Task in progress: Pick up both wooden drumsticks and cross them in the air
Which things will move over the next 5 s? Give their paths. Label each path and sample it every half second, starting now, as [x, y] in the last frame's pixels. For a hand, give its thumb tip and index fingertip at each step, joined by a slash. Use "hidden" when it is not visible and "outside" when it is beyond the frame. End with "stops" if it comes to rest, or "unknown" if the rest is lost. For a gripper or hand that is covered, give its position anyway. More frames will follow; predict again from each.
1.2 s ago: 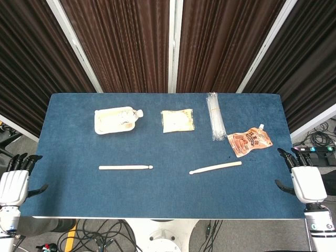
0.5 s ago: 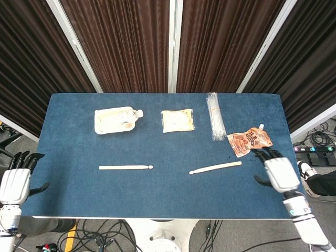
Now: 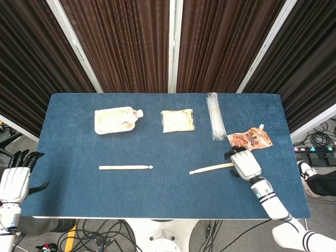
wooden drumstick: [126, 167] [126, 167] [126, 167] [126, 167] [126, 167] [126, 167] [126, 167] [127, 165] [137, 157] [156, 153] [163, 157]
wooden drumstick: [216, 167] [216, 167] [215, 167] [220, 157] [227, 148] [231, 147] [230, 150] [230, 152] [219, 164] [188, 168] [171, 164]
left robot hand: [49, 182]/[44, 153] [47, 182]/[42, 152] [49, 181]/[44, 152] [76, 168]/[76, 149] [101, 165]/[105, 152] [108, 174]/[113, 161] [109, 173]/[113, 163] [110, 172]/[113, 163] [116, 170]/[121, 162] [133, 167]/[139, 158] [140, 170]/[145, 161]
right robot hand: [230, 171]/[226, 157] [228, 168]/[224, 160] [227, 168]/[224, 160] [233, 160]/[231, 152] [242, 153]/[240, 144] [246, 152]/[245, 144] [245, 154]/[244, 147] [245, 157]/[243, 150] [233, 171]/[231, 162] [202, 177]/[199, 168] [184, 175]/[181, 166]

